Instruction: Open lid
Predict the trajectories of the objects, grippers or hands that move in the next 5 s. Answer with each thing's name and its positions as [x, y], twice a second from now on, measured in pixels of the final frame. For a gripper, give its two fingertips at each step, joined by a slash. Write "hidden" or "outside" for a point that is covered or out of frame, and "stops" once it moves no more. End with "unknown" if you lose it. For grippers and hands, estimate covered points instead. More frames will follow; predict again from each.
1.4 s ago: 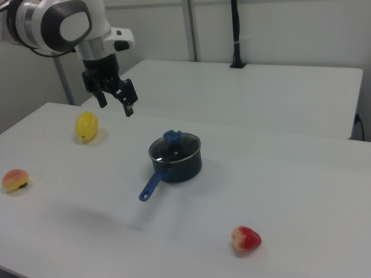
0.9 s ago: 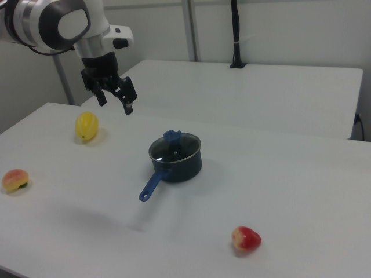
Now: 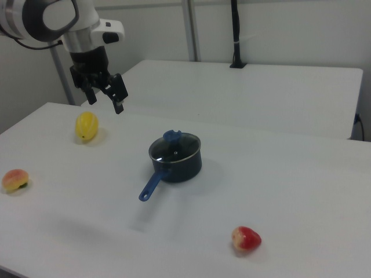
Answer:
gripper: [120, 112]/[95, 104] [132, 115]/[108, 108] [148, 114]/[129, 104] [165, 117]/[147, 108] [176, 119]/[157, 113] [175, 128]/[157, 123] [179, 135]/[160, 131] [181, 136]/[162, 133] [183, 138]/[166, 136] [182, 139]/[169, 137] [181, 135]/[169, 133]

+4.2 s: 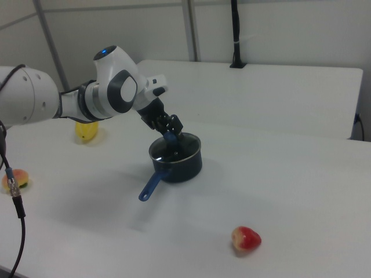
glass lid with blue knob: [175, 147] [172, 144] [169, 141] [164, 139] [132, 158] [100, 178] [90, 198] [97, 208] [105, 210] [111, 213] [112, 217]
gripper: [181, 139]/[169, 137] [182, 139]/[169, 137] [181, 132]/[168, 130] [172, 128]/[159, 126] [146, 135]/[133, 134] [107, 157]/[90, 157] [102, 187]/[83, 188] [112, 195]/[94, 197] [119, 198]/[101, 199] [119, 202]/[102, 202] [119, 198]/[95, 196]

